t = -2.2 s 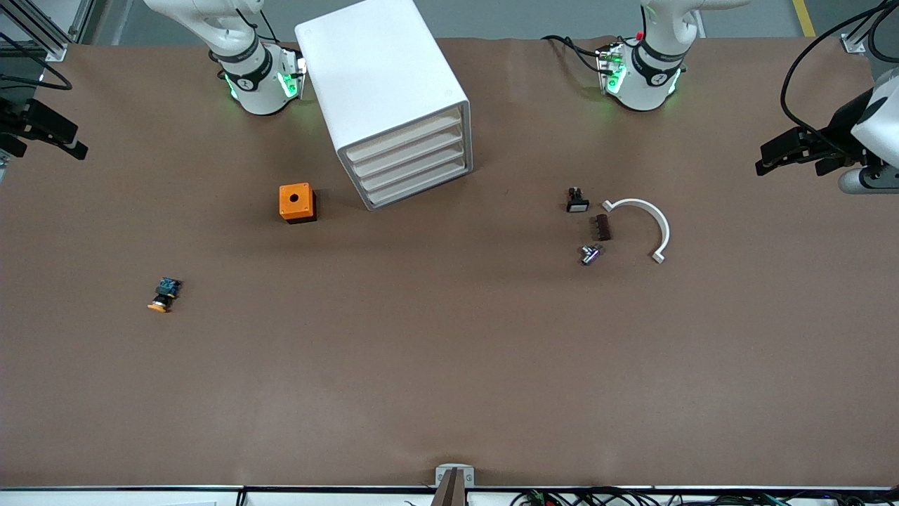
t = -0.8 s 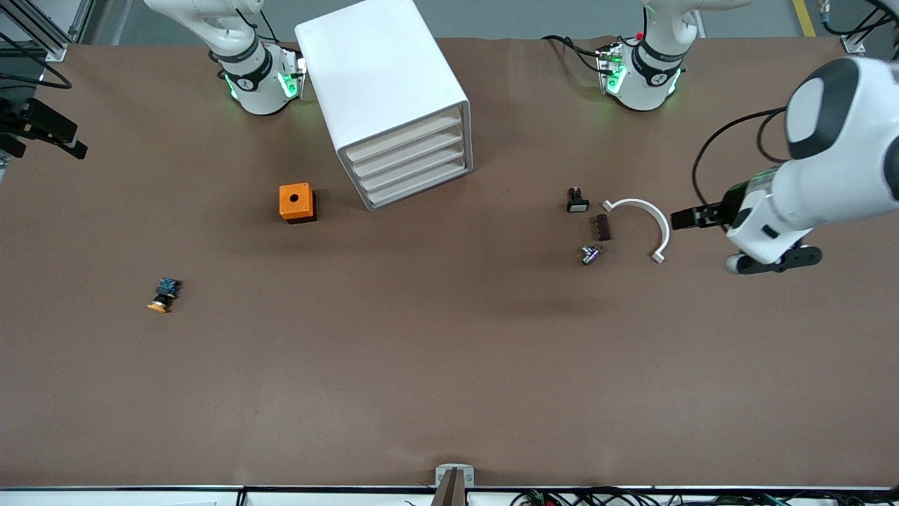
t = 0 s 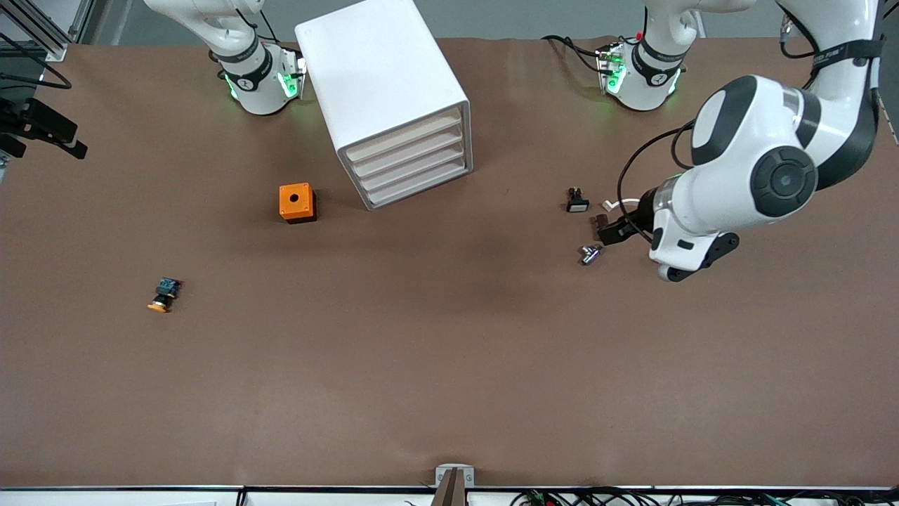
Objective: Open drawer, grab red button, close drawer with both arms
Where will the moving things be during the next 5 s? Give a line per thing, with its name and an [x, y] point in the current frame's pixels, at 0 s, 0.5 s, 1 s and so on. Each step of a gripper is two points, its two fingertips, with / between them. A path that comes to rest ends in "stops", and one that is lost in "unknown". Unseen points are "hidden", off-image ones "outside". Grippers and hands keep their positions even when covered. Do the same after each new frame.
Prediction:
robot's left gripper: [604, 232]/[644, 210] [560, 236]/[590, 204] [541, 205]/[568, 169] [519, 205]/[541, 169] [499, 200]/[512, 164] [486, 197]/[492, 166] [460, 180]/[462, 153] [442, 163]/[443, 139] [435, 146]/[436, 134] [432, 136]/[432, 130] [433, 136]/[433, 134]
robot's right gripper: [26, 153]/[83, 154] [25, 153]/[82, 154] [25, 153]/[82, 154] [25, 153]/[82, 154] [25, 153]/[82, 154] [25, 152]/[82, 154] [23, 152]/[80, 154] [21, 152]/[78, 154] [14, 150]/[70, 153] [39, 177]/[92, 180] [45, 194]/[97, 198]

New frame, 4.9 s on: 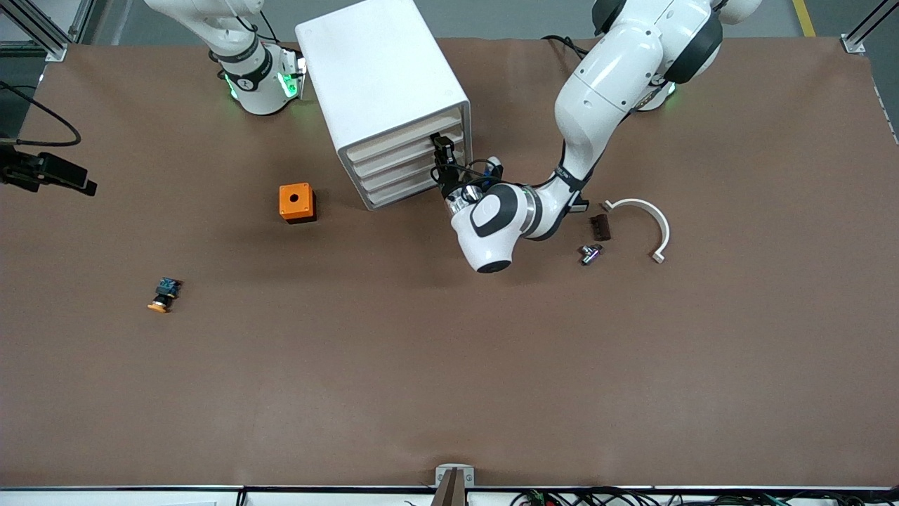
white drawer: [391, 108] [400, 132] [414, 161] [421, 180] stops
red push button: hidden [409, 136] [421, 161] [428, 181] stops
robot's left gripper: [433, 135]/[433, 133] [440, 149]/[440, 147] [455, 181]/[455, 178] [462, 203]/[461, 199] [463, 214]/[462, 202] [465, 228]/[466, 200] [466, 234]/[473, 201] [476, 247]/[491, 211] [481, 250]/[506, 217] [485, 275]/[515, 246] [466, 281]/[499, 258]
robot's right gripper: [40, 187]/[93, 191] [50, 206]/[102, 211] [97, 207]/[149, 217] [214, 196]/[258, 215] [307, 179]/[349, 200] [368, 168]/[406, 191] [401, 160]/[436, 182] [411, 161]/[445, 180] [416, 169]/[449, 189] [421, 169]/[453, 189] [427, 176]/[446, 187]

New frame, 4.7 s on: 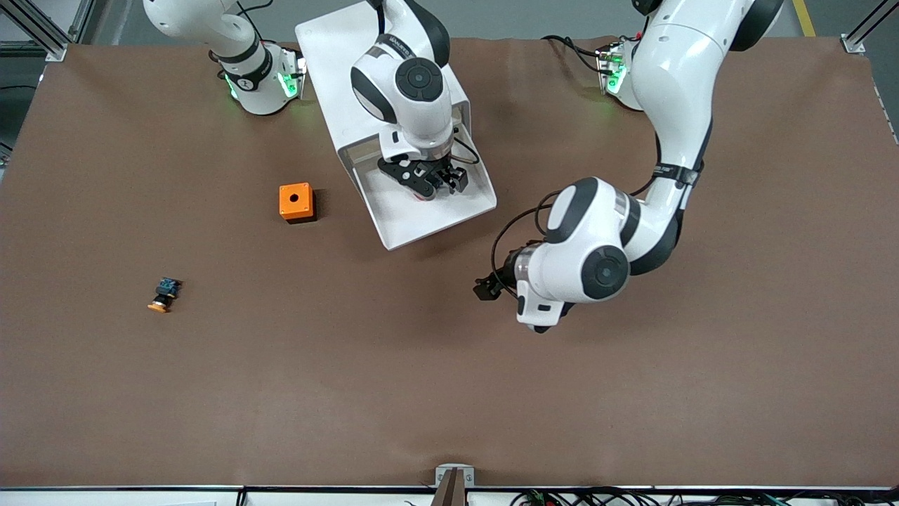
white drawer: [423, 181] [423, 181] [423, 181] [423, 181] [423, 181] [422, 179] [413, 160] [401, 132] [392, 111] stops
red push button: [428, 183] [429, 184] [412, 196] [372, 224] [305, 258] [232, 290] [214, 294] [207, 295] stops
robot's left gripper: [478, 283]/[510, 256] [461, 277]/[496, 256] [456, 275]/[492, 256] [444, 265]/[480, 247] [431, 252]/[467, 236] [422, 243]/[459, 229] [408, 226]/[444, 212] [393, 203]/[428, 188] [384, 186]/[419, 171] [380, 178]/[414, 162] [380, 178]/[414, 163]
robot's right gripper: [421, 170]/[452, 189] [429, 177]/[443, 186] [421, 181]/[436, 191] [376, 211]/[393, 218] [296, 251]/[314, 256] [226, 278]/[244, 281] [217, 277]/[233, 280] [204, 280]/[218, 284] [199, 289]/[214, 293] stops

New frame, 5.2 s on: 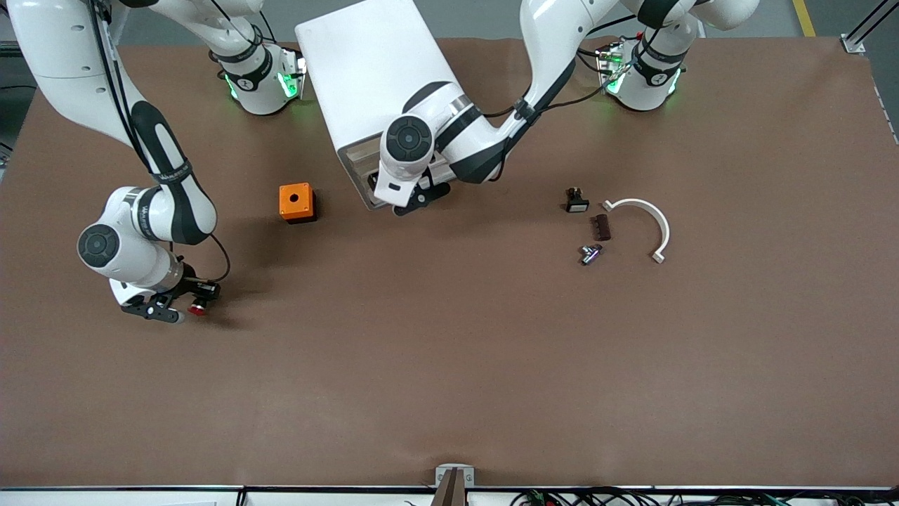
robot's left gripper: [383, 182]/[416, 166] [421, 243]/[453, 219] [481, 245]/[522, 229] [587, 255]/[634, 243] [653, 251]/[702, 239] [697, 237]/[747, 228] [705, 229]/[755, 221] [743, 201]/[795, 195] [757, 180]/[811, 175] [768, 169]/[825, 164] [767, 170]/[823, 165]
robot's right gripper: [199, 291]/[214, 294] [196, 293]/[210, 296] [196, 294]/[211, 296] [186, 293]/[208, 297] [180, 293]/[215, 299] [163, 294]/[200, 300] [112, 257]/[155, 264] [61, 215]/[111, 221] [55, 216]/[106, 223] [15, 191]/[72, 200] [6, 163]/[61, 171]

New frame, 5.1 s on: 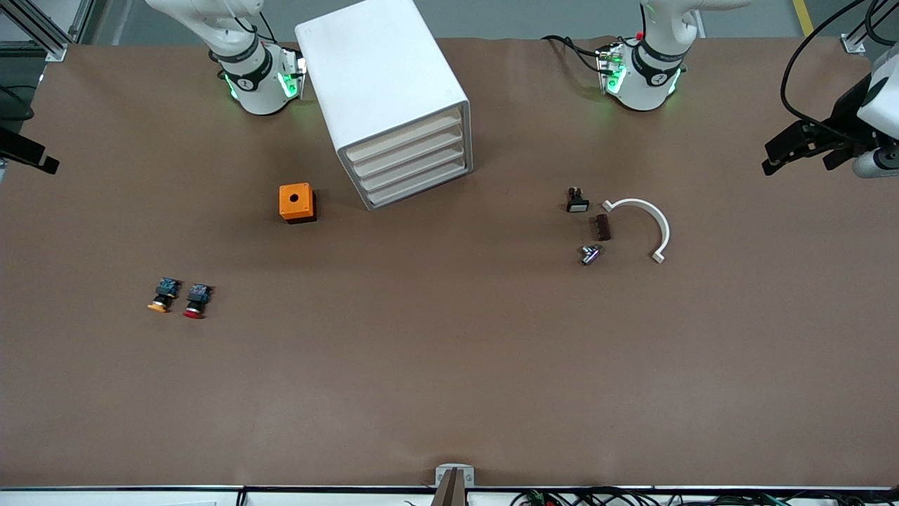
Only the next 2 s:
robot's right gripper: [0, 159]/[55, 168] [7, 154]/[62, 157] [30, 138]/[85, 140] [26, 138]/[81, 140] [31, 132]/[86, 132]

